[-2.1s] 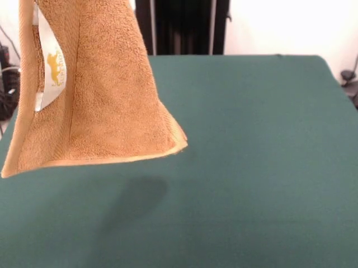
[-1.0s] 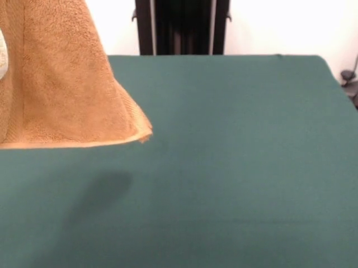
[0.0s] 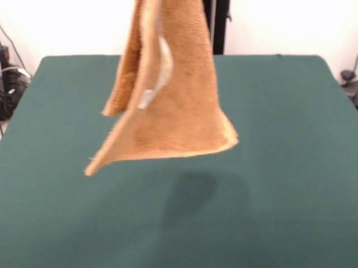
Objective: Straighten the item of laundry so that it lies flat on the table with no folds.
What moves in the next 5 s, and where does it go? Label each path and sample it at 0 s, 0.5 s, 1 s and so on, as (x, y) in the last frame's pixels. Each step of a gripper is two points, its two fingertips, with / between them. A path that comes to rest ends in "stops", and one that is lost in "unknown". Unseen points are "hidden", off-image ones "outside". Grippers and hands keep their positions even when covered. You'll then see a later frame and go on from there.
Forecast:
orange towel: (168, 84) (177, 186) (175, 184) stops
gripper: outside outside outside (107, 10)/(64, 3) (73, 104)/(34, 106) (74, 161)/(42, 164) (97, 181)/(69, 186) (142, 152)/(116, 164) (143, 152)/(118, 167) (127, 171)/(105, 183) (135, 175)/(119, 190)

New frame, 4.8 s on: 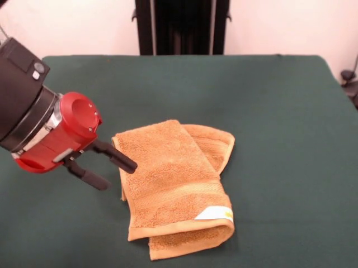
gripper: (130, 172)/(110, 185) (139, 175)/(124, 191) (141, 186)/(128, 201) (133, 217)/(114, 225) (128, 235)/(109, 241) (157, 222)/(140, 233) (159, 217)/(142, 229) (128, 216)/(109, 231) (116, 199)/(97, 218) (105, 158)/(87, 181) (97, 159)/(78, 180)

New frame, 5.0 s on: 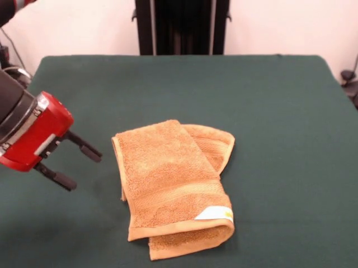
gripper: (97, 159)/(78, 180) (136, 172)/(116, 193) (193, 156)/(177, 178) (212, 172)/(196, 190) (195, 187)/(178, 204) (167, 186)/(151, 202) (149, 187)/(133, 202) (137, 197)/(121, 209) (131, 203)/(114, 215) (128, 204)/(111, 216) (127, 206)/(110, 218)

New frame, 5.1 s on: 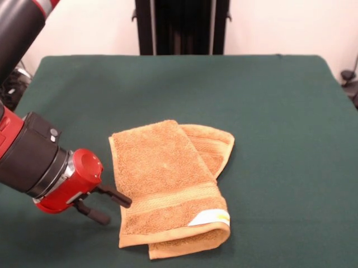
orange towel: (171, 185) (171, 185) (171, 185) (171, 185) (171, 185) (176, 185) (179, 185) (181, 184) (184, 183) (198, 179) (208, 175)
gripper: (127, 207)/(109, 219) (126, 215)/(108, 226) (127, 223)/(108, 235) (128, 232)/(107, 243) (131, 229)/(111, 240) (152, 221)/(135, 233) (165, 217)/(149, 229) (167, 216)/(150, 228) (174, 213)/(157, 226) (202, 209)/(187, 222) (225, 208)/(208, 222)

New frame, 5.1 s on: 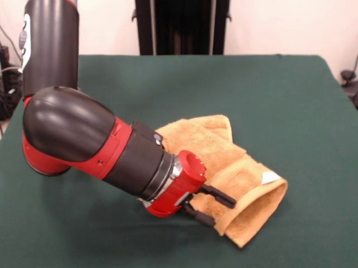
orange towel: (210, 175) (212, 174) (212, 174) (211, 174) (209, 175) (203, 177) (200, 178) stops
gripper: (228, 208)/(212, 222) (229, 215)/(229, 215) (231, 214)/(228, 215) (238, 207)/(220, 222) (238, 209)/(217, 222) (193, 215)/(169, 216) (118, 184)/(92, 171) (60, 169)/(27, 148) (65, 174)/(33, 163) (34, 117)/(11, 115) (53, 75)/(35, 86)

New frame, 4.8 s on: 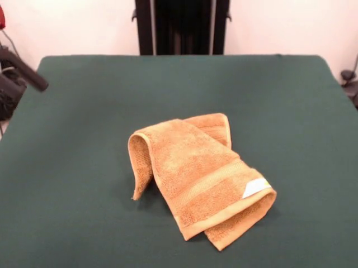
gripper: (41, 87)/(21, 92) (67, 74)/(51, 89) (67, 148)/(50, 158) (83, 203)/(65, 208) (131, 186)/(110, 193) (145, 162)/(121, 172) (143, 166)/(118, 174) (138, 178)/(113, 183) (154, 175)/(131, 180) (177, 150)/(154, 156) (178, 140)/(155, 146)

